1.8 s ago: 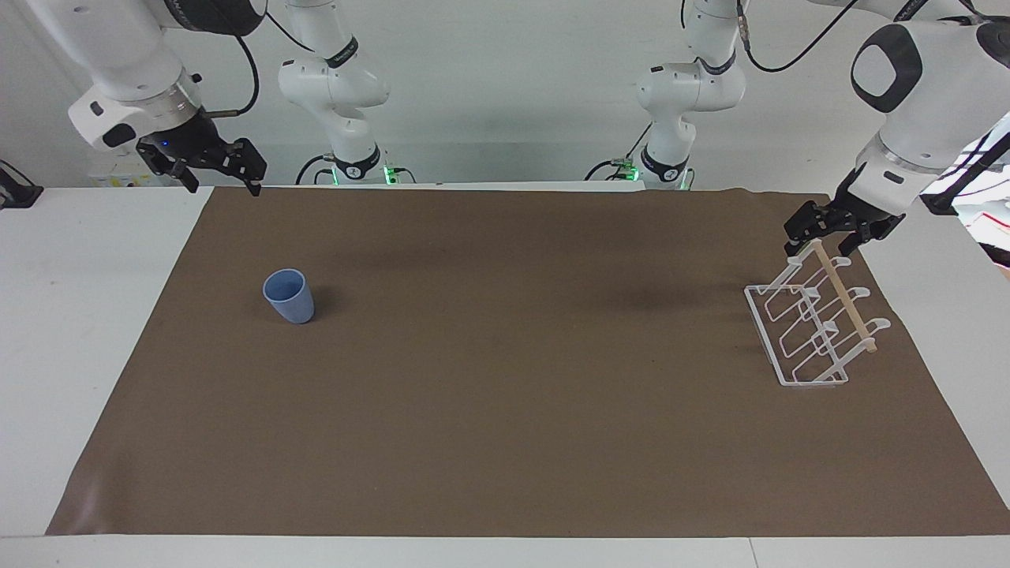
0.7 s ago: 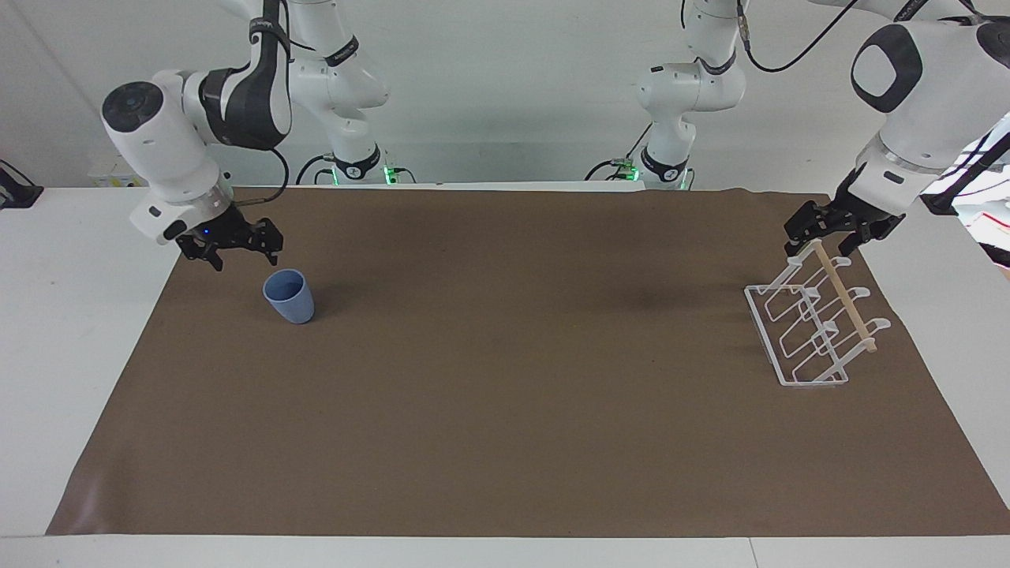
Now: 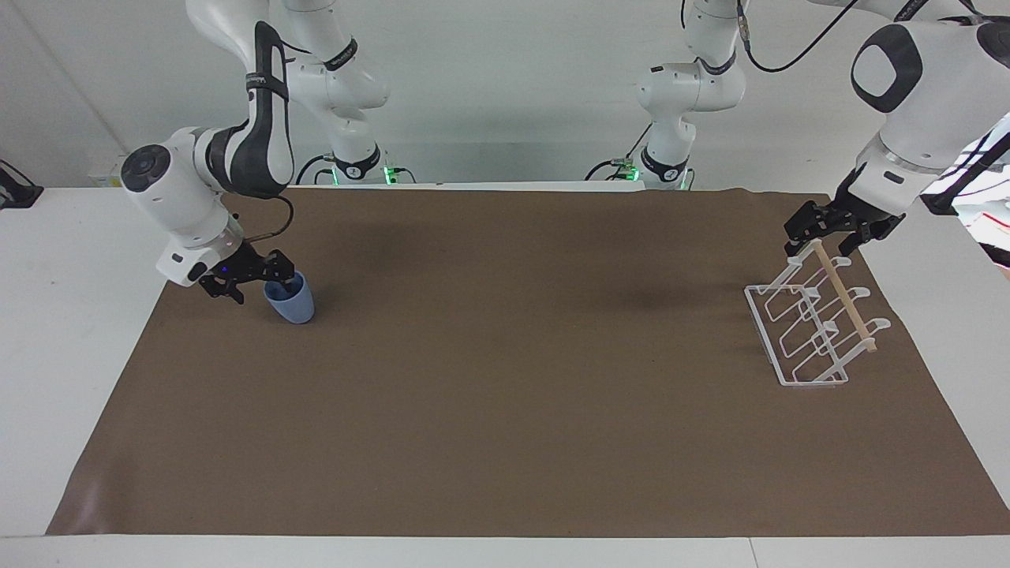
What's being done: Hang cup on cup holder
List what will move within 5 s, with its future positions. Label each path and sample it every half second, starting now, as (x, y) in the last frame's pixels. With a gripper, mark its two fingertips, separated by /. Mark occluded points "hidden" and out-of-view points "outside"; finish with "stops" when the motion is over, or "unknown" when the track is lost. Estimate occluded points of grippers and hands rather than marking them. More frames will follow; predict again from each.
blue plastic cup: (289, 297) (291, 297) (332, 286) (476, 264) (571, 240) (580, 231) stops
robot's left gripper: (793, 251)/(843, 250) (790, 250)/(841, 249) (785, 250)/(835, 250) (774, 251)/(821, 244) (707, 258)/(733, 230) (712, 245)/(710, 206) (703, 239)/(694, 195) (634, 266)/(629, 224) (610, 273)/(607, 231) (597, 263)/(596, 234) (597, 263)/(596, 234)
robot's right gripper: (245, 300)/(289, 289) (268, 299)/(288, 293) (293, 293)/(295, 292) (457, 268)/(459, 268) (570, 238)/(572, 237) (557, 233)/(558, 233) stops

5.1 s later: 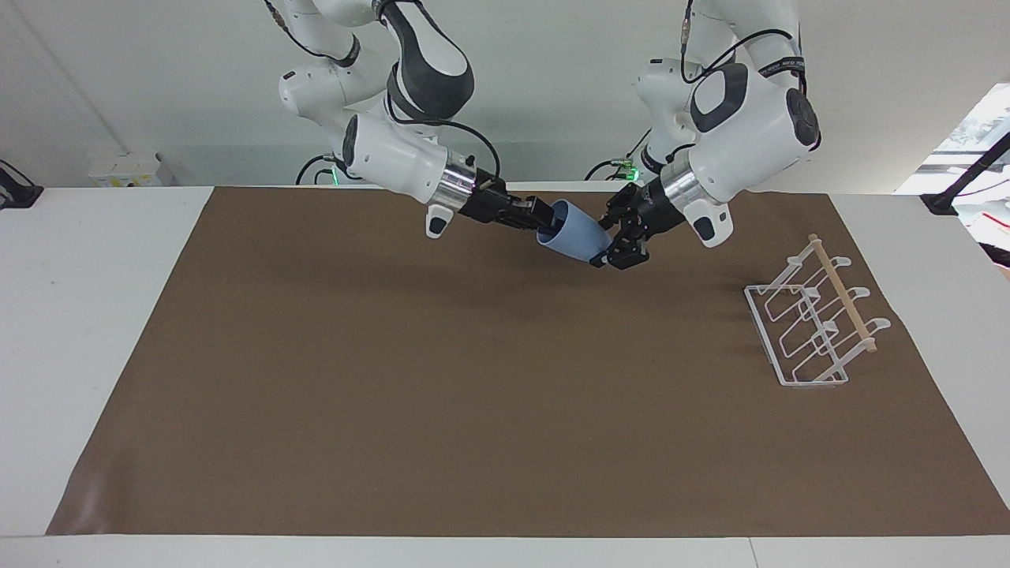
blue plastic cup: (574, 232) (574, 232) (614, 250) (705, 271) (788, 279) (848, 300) (843, 309) (839, 317) (830, 325) (815, 340) (811, 341)
robot's left gripper: (596, 263)/(595, 234) (596, 263)/(595, 234) (632, 276)/(632, 248) (737, 290)/(741, 261) (825, 282)/(823, 248) (885, 303)/(874, 269) (873, 312)/(862, 279) (869, 321)/(858, 288) (858, 328)/(848, 296) (850, 339)/(840, 300) (866, 336)/(849, 291)
robot's right gripper: (557, 231)/(566, 230) (507, 236)/(538, 227) (364, 269)/(398, 258) (257, 270)/(302, 265) (188, 196)/(244, 195) (169, 182)/(227, 183) stops

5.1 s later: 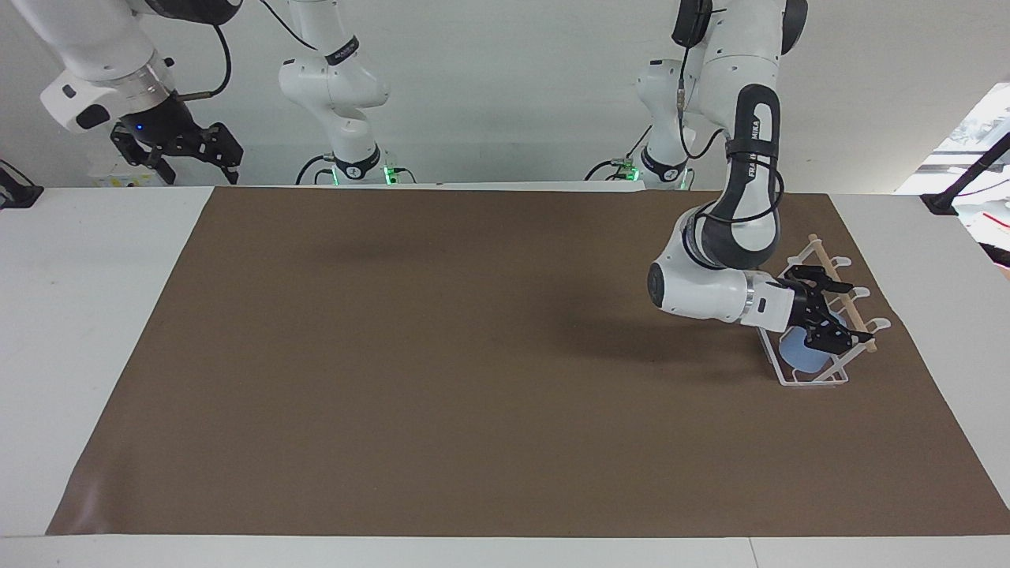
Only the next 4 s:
robot's left gripper: (872, 334)/(853, 289) (905, 315)/(886, 267) (945, 306)/(930, 255) (959, 298)/(948, 246) (879, 299)/(889, 251) (801, 276)/(836, 246) (752, 237)/(796, 227) (766, 221)/(817, 225) (783, 199)/(838, 204)

